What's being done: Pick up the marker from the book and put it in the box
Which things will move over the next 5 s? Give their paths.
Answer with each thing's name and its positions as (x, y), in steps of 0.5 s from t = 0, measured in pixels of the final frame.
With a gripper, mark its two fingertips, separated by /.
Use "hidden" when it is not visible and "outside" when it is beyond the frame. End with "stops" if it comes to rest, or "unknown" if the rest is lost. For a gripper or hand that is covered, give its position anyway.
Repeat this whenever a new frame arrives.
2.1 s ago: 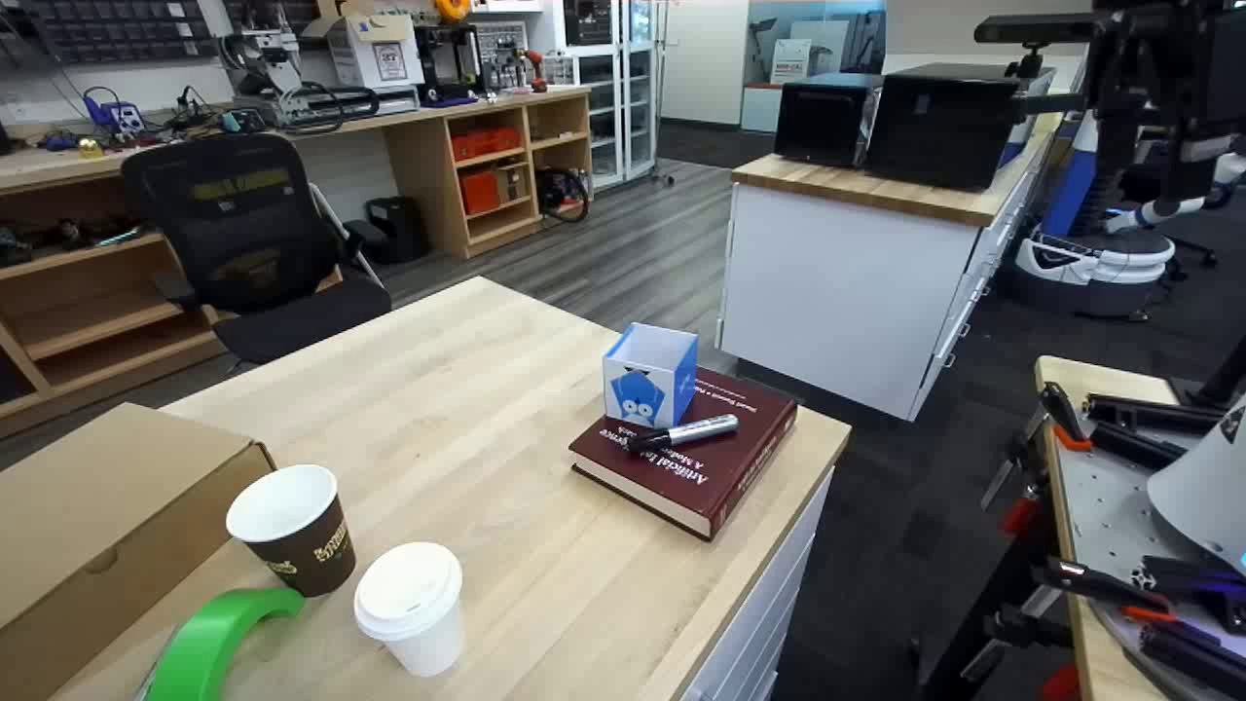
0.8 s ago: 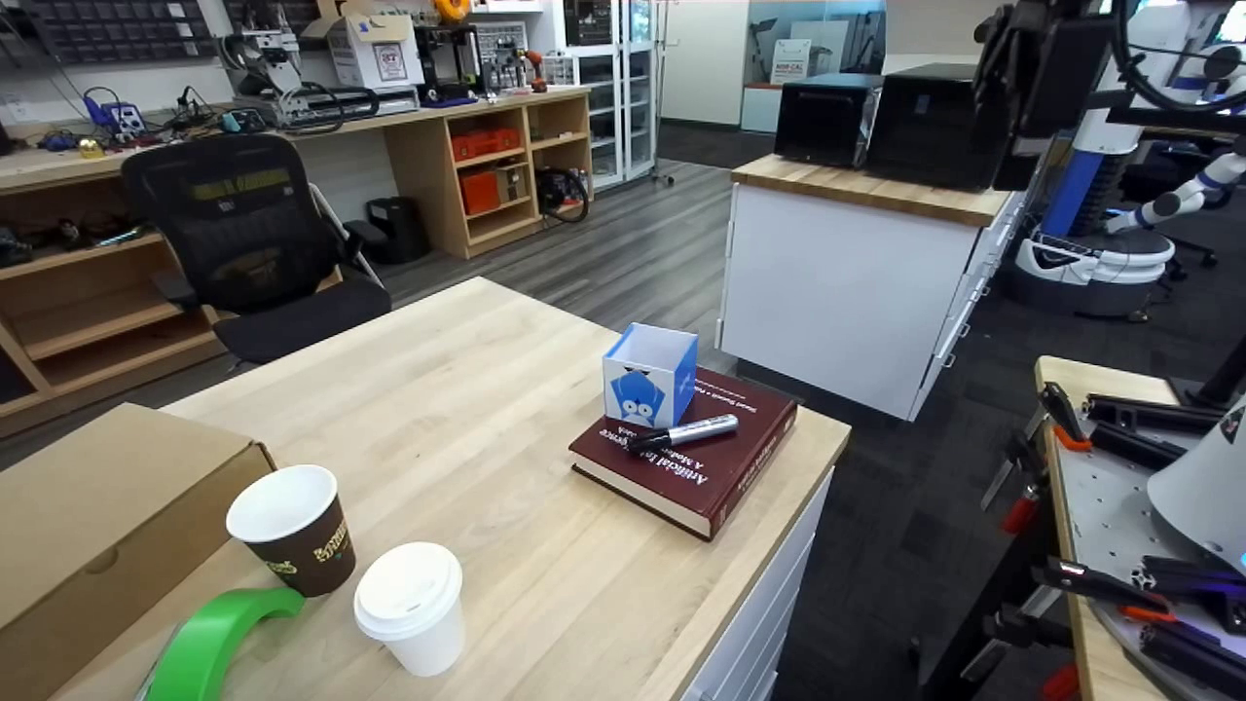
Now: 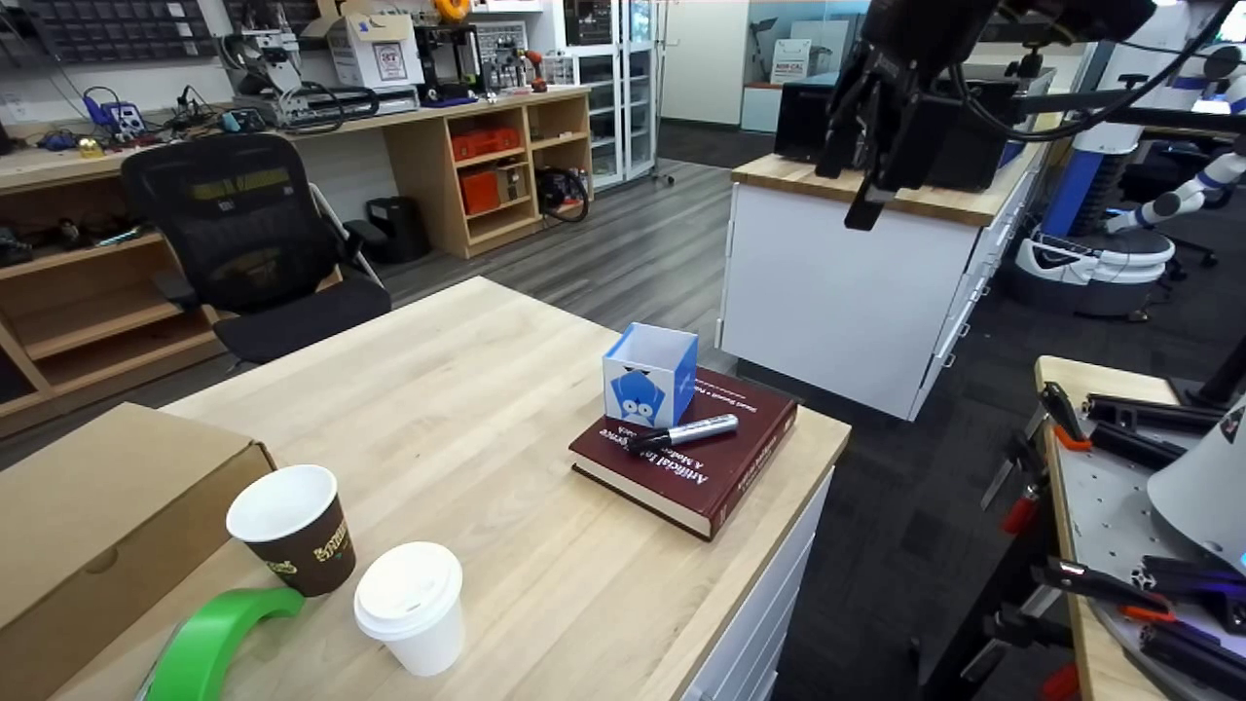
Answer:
gripper: (823, 175)/(852, 223) (795, 193)/(831, 241) (794, 195)/(829, 243) (757, 231)/(786, 279) (724, 274)/(752, 322) (717, 320)/(745, 367) (724, 355)/(753, 401) (720, 369)/(749, 415) (701, 386)/(741, 436) (672, 386)/(721, 438) (654, 399)/(702, 448)

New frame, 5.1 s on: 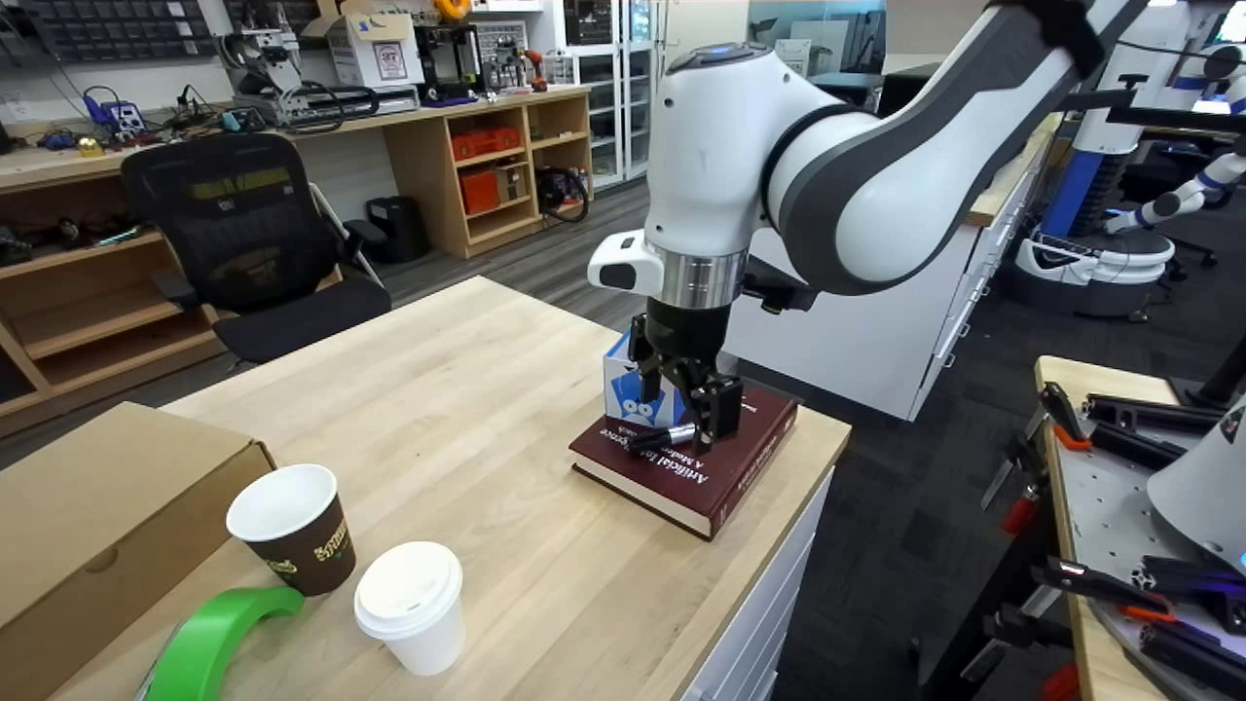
gripper: (651, 400)/(698, 449) (646, 403)/(690, 449) (644, 405)/(687, 450) (641, 414)/(691, 460) (642, 423)/(695, 468) (654, 427)/(706, 470) (656, 423)/(705, 466) (657, 425)/(706, 468) (660, 427)/(703, 465) (664, 438)/(701, 471) (667, 445)/(681, 459)

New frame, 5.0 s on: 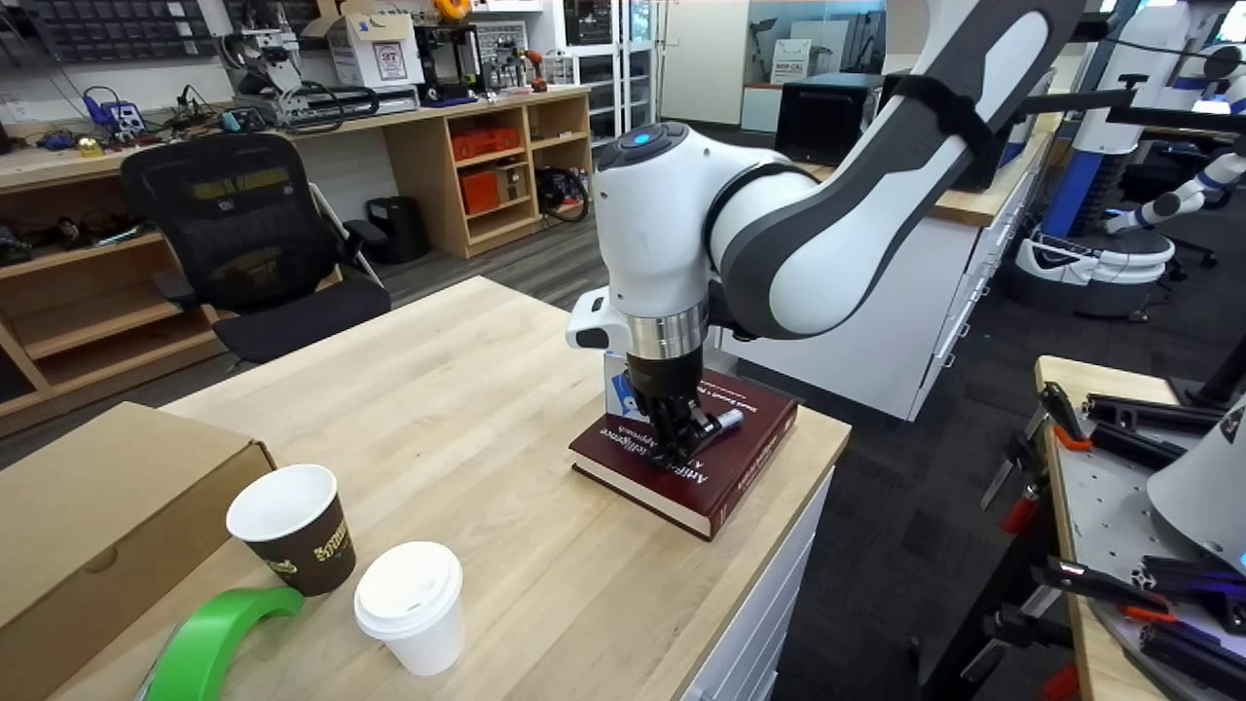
black and grey marker: (697, 436) (692, 416) (687, 395) (665, 355) (643, 315) (624, 284) (622, 291) (624, 298) (629, 306) (635, 316) (640, 330)
gripper: (667, 445)/(681, 459) (666, 440)/(680, 454) (657, 405)/(670, 418) (630, 355)/(643, 369) (609, 295)/(617, 309) (595, 277)/(599, 291) (595, 284)/(597, 297) (601, 280)/(602, 293) (606, 285)/(605, 297) (615, 292)/(614, 304) (624, 310)/(623, 323)

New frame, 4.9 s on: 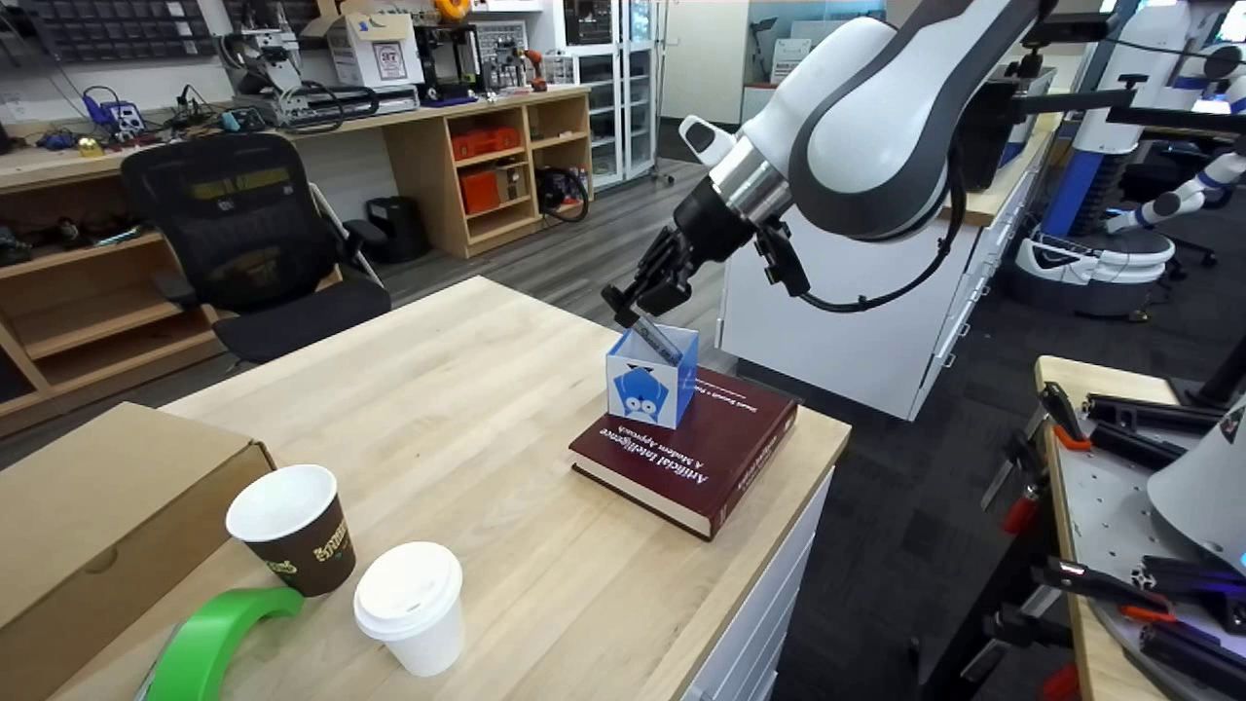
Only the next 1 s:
black and grey marker: (641, 325) (639, 362) (639, 364)
gripper: (623, 307)/(622, 320) (633, 307)/(635, 337) (641, 292)/(645, 335)

